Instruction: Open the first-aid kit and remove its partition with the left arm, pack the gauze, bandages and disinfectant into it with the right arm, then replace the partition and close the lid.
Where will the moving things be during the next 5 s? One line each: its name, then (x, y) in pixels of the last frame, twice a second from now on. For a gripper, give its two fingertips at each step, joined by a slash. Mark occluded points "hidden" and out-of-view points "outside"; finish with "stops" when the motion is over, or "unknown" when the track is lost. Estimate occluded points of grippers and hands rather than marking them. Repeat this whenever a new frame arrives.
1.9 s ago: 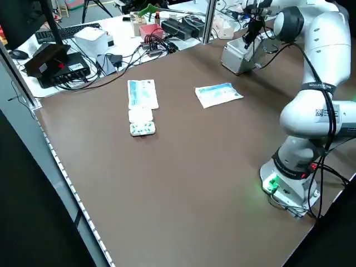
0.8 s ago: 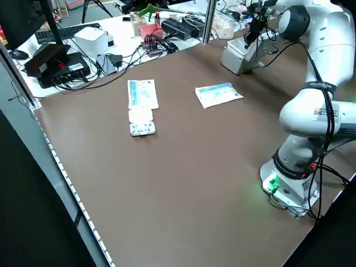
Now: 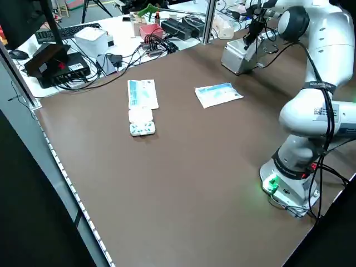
black robot gripper: (245, 49)/(246, 50) (244, 50)/(246, 50) (244, 50)/(246, 51) (244, 50)/(246, 51) (244, 51)/(246, 52) (244, 52)/(246, 52) (243, 52)/(245, 52) (241, 52)/(243, 53) (240, 52)/(241, 53) (243, 44)/(245, 45) (246, 36)/(248, 37)

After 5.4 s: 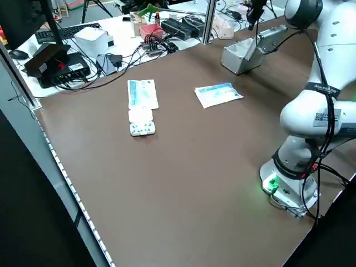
black robot gripper: (249, 29)/(251, 30) (268, 31)/(270, 31) (276, 33)/(278, 34) (268, 35)/(271, 36) (260, 31)/(263, 32) (252, 27)/(255, 28) (242, 18)/(250, 19) (235, 11)/(250, 13) outside outside outside

